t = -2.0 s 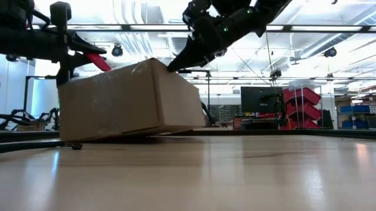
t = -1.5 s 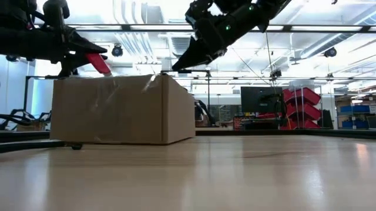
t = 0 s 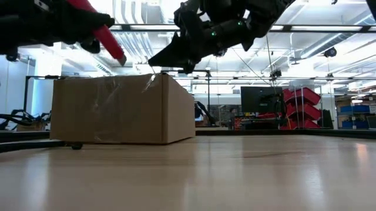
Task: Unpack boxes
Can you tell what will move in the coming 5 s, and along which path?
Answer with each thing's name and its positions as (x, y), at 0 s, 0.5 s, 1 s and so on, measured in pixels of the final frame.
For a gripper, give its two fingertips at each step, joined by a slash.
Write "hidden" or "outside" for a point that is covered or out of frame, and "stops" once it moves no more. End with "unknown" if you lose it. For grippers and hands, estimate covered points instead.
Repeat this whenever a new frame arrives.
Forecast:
red utility knife: (96, 28) (99, 30) (102, 31) (103, 33) (103, 35) (103, 36) (105, 36) (109, 33) (117, 32) (123, 35) (126, 38)
robot's left gripper: (113, 21)/(111, 19) (121, 30)/(119, 28) (120, 26)/(119, 25) (119, 33)/(118, 32) (120, 40)/(118, 40) (119, 46)/(118, 46) (122, 48)/(121, 47) (127, 47)/(126, 46) (135, 46)/(133, 46) (148, 45)/(146, 45) (146, 44)/(145, 44)
robot's right gripper: (150, 65)/(150, 65) (151, 70)/(151, 70) (152, 71)/(152, 71) (154, 76)/(154, 76) (161, 87)/(161, 87) (163, 89)/(163, 89) (150, 68)/(151, 69) (147, 68)/(153, 72) (148, 69)/(153, 72) (148, 69)/(153, 72) (150, 90)/(154, 92)

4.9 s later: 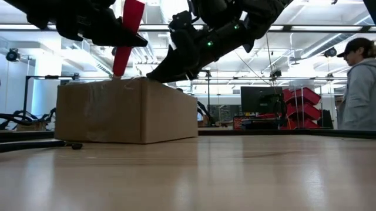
brown cardboard box: (126, 111) (124, 111) (122, 111) (121, 111) (118, 111) (118, 111) (118, 111) (120, 111) stops
red utility knife: (127, 39) (122, 33) (116, 27) (114, 24) (112, 23) (104, 12) (102, 10) (103, 11) (112, 12) (109, 21) (114, 28)
robot's left gripper: (146, 44)/(145, 43) (138, 41)/(137, 41) (132, 33)/(131, 32) (132, 33)/(131, 32) (131, 32)/(129, 31) (123, 15)/(122, 14) (121, 11)/(120, 11) (122, 11)/(121, 10) (133, 6)/(132, 5) (129, 12)/(127, 11) (133, 17)/(132, 17)
robot's right gripper: (150, 86)/(155, 88) (159, 100)/(164, 99) (180, 117)/(185, 112) (161, 90)/(167, 88) (143, 61)/(149, 63) (134, 64)/(140, 67) (121, 80)/(128, 82) (135, 90)/(141, 92) (139, 91)/(145, 93) stops

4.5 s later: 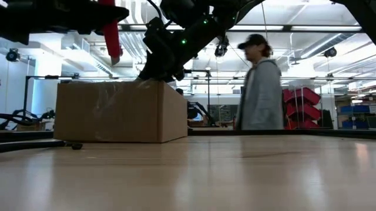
red utility knife: (109, 21) (114, 28) (119, 32) (120, 33) (119, 34) (118, 35) (113, 38) (109, 41) (106, 42) (102, 42) (101, 41)
robot's left gripper: (129, 12)/(127, 11) (133, 17)/(132, 17) (141, 29)/(140, 29) (142, 34)/(141, 33) (140, 28)/(139, 27) (141, 34)/(140, 34) (134, 47)/(133, 47) (129, 56)/(128, 56) (124, 56)/(123, 56) (119, 55)/(118, 55) (118, 58)/(116, 58)

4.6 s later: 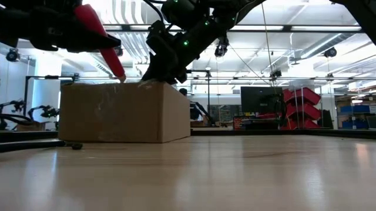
red utility knife: (102, 42) (101, 41) (100, 41) (99, 41) (99, 41) (98, 39) (97, 38) (95, 41) (95, 41) (95, 27) (84, 26)
robot's left gripper: (118, 55)/(117, 55) (118, 58)/(117, 58) (116, 54)/(115, 54) (114, 52)/(113, 52) (114, 59)/(113, 59) (112, 50)/(111, 50) (112, 47)/(111, 47) (106, 57)/(105, 57) (111, 42)/(110, 42) (111, 35)/(110, 35) (101, 23)/(99, 22)

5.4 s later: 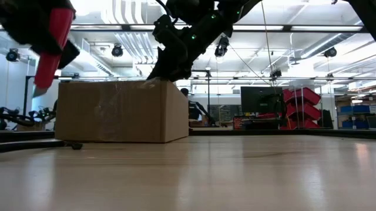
red utility knife: (53, 49) (77, 55) (81, 43) (87, 46) (96, 62) (109, 41) (114, 7) (124, 8) (129, 10) (133, 9) (140, 16)
robot's left gripper: (67, 59)/(64, 57) (94, 50)/(91, 49) (107, 53)/(105, 50) (78, 53)/(75, 49) (114, 70)/(111, 69) (124, 65)/(122, 64) outside outside (142, 0)/outside outside (144, 3)/(142, 1)
robot's right gripper: (148, 86)/(152, 89) (148, 84)/(152, 87) (149, 84)/(153, 87) (148, 84)/(153, 87) (150, 85)/(154, 88) (149, 63)/(153, 68) outside/(144, 8) outside/(139, 14) (134, 12)/(135, 23) (135, 18)/(135, 19) (145, 31)/(145, 32)

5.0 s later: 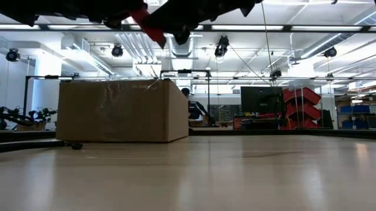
red utility knife: (140, 16) (157, 23) (199, 54) (234, 108) (247, 133) (245, 135) stops
robot's left gripper: (144, 3)/(142, 1) (145, 15)/(143, 11) (141, 27)/(139, 24) (138, 33)/(135, 28) (137, 34)/(135, 30) (132, 47)/(132, 48) (119, 68)/(119, 75) (118, 69)/(118, 77) (117, 67)/(118, 75) (118, 65)/(120, 73) (127, 56)/(128, 59)
robot's right gripper: (145, 31)/(145, 32) (171, 42)/(171, 42) (208, 68)/(208, 68) (243, 115)/(243, 115) (254, 135)/(255, 134) (224, 120)/(229, 119) (186, 83)/(190, 86) (164, 86)/(168, 89) (165, 99)/(169, 101) (157, 87)/(161, 93) (149, 78)/(152, 86)

